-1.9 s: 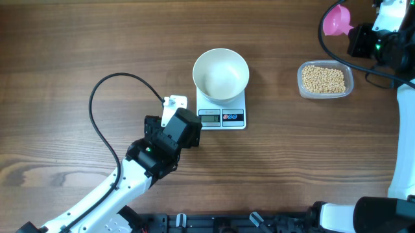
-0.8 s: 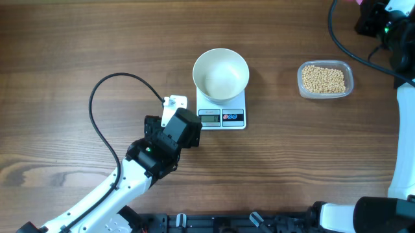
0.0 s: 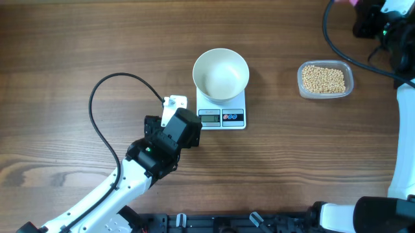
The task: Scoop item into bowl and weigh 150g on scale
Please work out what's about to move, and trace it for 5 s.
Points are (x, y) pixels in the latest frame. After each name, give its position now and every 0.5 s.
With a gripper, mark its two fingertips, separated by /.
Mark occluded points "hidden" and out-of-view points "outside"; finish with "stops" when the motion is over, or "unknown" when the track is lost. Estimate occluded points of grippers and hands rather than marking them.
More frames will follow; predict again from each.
pink plastic scoop: (342, 0) (331, 16) (319, 31) (317, 36) (317, 37) (321, 39) (338, 49) (340, 65) (337, 72) (335, 76) (330, 77)
robot's left gripper: (159, 118)/(192, 122) (184, 123)/(214, 133) (187, 116)/(217, 129) (185, 111)/(215, 122) stops
robot's right gripper: (357, 5)/(357, 5) (338, 36)/(338, 36) (336, 41)/(336, 41) (335, 45)/(335, 45) (334, 45)/(335, 46) (336, 46)/(336, 46) (356, 60)/(356, 60) (353, 72)/(353, 72) (347, 77)/(348, 77) (342, 83)/(342, 83) (331, 88)/(332, 88)

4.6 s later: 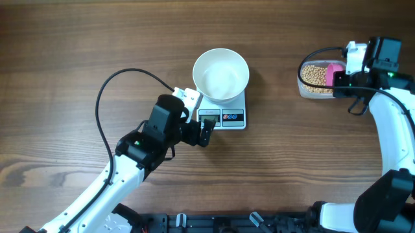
pink plastic scoop: (335, 76) (329, 77) (324, 78) (323, 79) (324, 81) (324, 81) (326, 81) (328, 80) (333, 76) (335, 69) (324, 61)
robot's right gripper: (341, 84)/(342, 84) (329, 88)/(329, 88) (324, 91)/(325, 91) (325, 93)/(325, 93) (325, 96)/(325, 96) (323, 95)/(323, 95) (327, 93)/(327, 93) (334, 95)/(334, 95) (341, 93)/(341, 93) (343, 88)/(343, 89) (334, 82)/(334, 83)

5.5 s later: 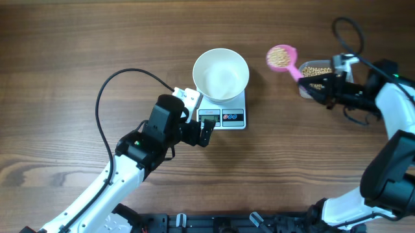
pink plastic scoop: (284, 61) (242, 75) (226, 72) (227, 74) (228, 71) (225, 68) (232, 64) (258, 58) (283, 52) (327, 60) (331, 76)
robot's right gripper: (295, 82)/(295, 82) (259, 91)/(259, 91) (242, 85)/(242, 85) (241, 80)/(241, 80) (238, 71)/(238, 71) (235, 71)/(235, 71) (238, 62)/(238, 62) (240, 63)/(241, 63) (250, 59)/(251, 58) (340, 68)/(341, 68) (341, 80)/(342, 80)

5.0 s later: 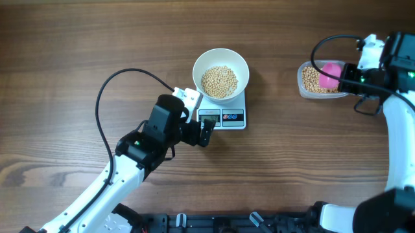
robot's right gripper: (341, 80)/(342, 80) (338, 80)/(339, 80) (333, 81)/(343, 83) (340, 84)/(345, 85) (343, 83)/(348, 84) (345, 83)/(346, 83) (348, 79)/(349, 79) (346, 81)/(346, 81) (343, 81)/(344, 81) (342, 83)/(342, 83) (334, 85)/(334, 85)

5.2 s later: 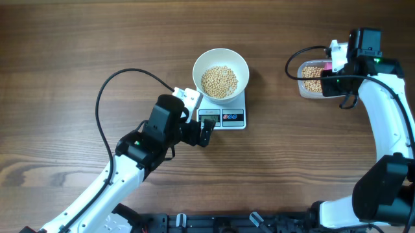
pink plastic scoop: (329, 72) (325, 74) (324, 78) (322, 81) (320, 82) (321, 82) (328, 80) (336, 78) (338, 77) (338, 66) (307, 61)
robot's right gripper: (330, 85)/(331, 85) (325, 88)/(325, 88) (326, 88)/(326, 88) (327, 89)/(327, 89) (326, 90)/(326, 90) (335, 92)/(335, 92) (345, 91)/(345, 92) (357, 92)/(357, 93) (357, 94)/(357, 94) (357, 86)/(357, 86) (334, 79)/(334, 79)

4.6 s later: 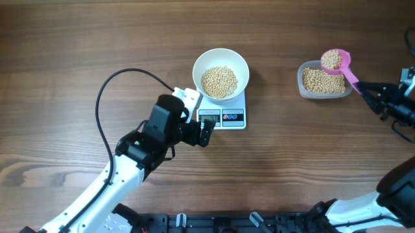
pink plastic scoop: (338, 63) (299, 60) (260, 60) (238, 66) (229, 65) (227, 60) (225, 56) (223, 56) (223, 56) (258, 47) (338, 47)
robot's right gripper: (357, 84)/(357, 84) (326, 78)/(326, 78) (284, 74)/(284, 74) (258, 78)/(258, 78) (245, 74)/(246, 73) (241, 68)/(241, 68) (241, 68)/(241, 68) (237, 70)/(237, 70) (238, 71)/(238, 70) (281, 61)/(282, 61) (354, 64)/(354, 64)

